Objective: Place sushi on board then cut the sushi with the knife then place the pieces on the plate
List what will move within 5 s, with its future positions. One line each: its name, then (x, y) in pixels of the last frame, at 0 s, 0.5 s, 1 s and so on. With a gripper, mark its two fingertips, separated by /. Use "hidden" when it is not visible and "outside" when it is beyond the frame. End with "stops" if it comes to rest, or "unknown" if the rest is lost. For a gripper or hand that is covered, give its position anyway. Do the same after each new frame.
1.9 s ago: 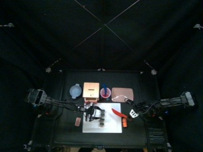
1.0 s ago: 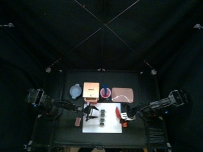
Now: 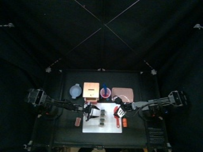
dark sushi roll piece: (103, 112) (103, 112) (104, 111) (111, 106) (116, 100) (116, 94) stops
dark sushi roll piece: (102, 115) (102, 115) (102, 115) (102, 115) (102, 115) (102, 115) (102, 115) (102, 115) (106, 112) (113, 103) (121, 95)
robot's left gripper: (99, 109)/(97, 116) (96, 99)/(96, 107) (88, 94)/(89, 102) (88, 94)/(89, 101) (91, 101)/(91, 108) (91, 103)/(90, 111) (91, 104)/(90, 111) (92, 102)/(91, 110) stops
robot's right gripper: (115, 115)/(119, 110) (107, 114)/(107, 107) (104, 112)/(104, 106) (104, 112)/(105, 108) (116, 99)/(119, 97) (117, 93)/(121, 92) (114, 96)/(119, 93) (106, 119)/(106, 112) (104, 118)/(104, 112) (108, 113)/(109, 110) (125, 95)/(128, 95)

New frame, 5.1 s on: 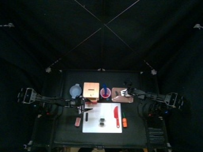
dark sushi roll piece: (102, 120) (102, 120) (102, 120) (102, 120) (102, 120) (102, 120) (121, 102) (126, 95) stops
robot's left gripper: (91, 102)/(91, 110) (90, 104)/(89, 112) (87, 103)/(86, 111) (87, 101)/(87, 109) (87, 101)/(87, 108) stops
robot's right gripper: (124, 94)/(128, 93) (122, 94)/(126, 93) (121, 95)/(126, 94) (106, 119)/(107, 113) (103, 122)/(104, 116) (104, 121)/(105, 117) (123, 102)/(126, 99) (128, 96)/(132, 96) (125, 95)/(132, 94) (112, 117)/(116, 111) (102, 127)/(103, 119)

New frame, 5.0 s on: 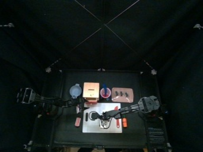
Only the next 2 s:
dark sushi roll piece: (102, 124) (103, 125) (123, 108) (127, 101) (130, 96)
robot's right gripper: (102, 127)/(103, 119) (105, 125)/(105, 121) (127, 107)/(130, 104) (132, 95)/(136, 95) (131, 93)/(137, 92)

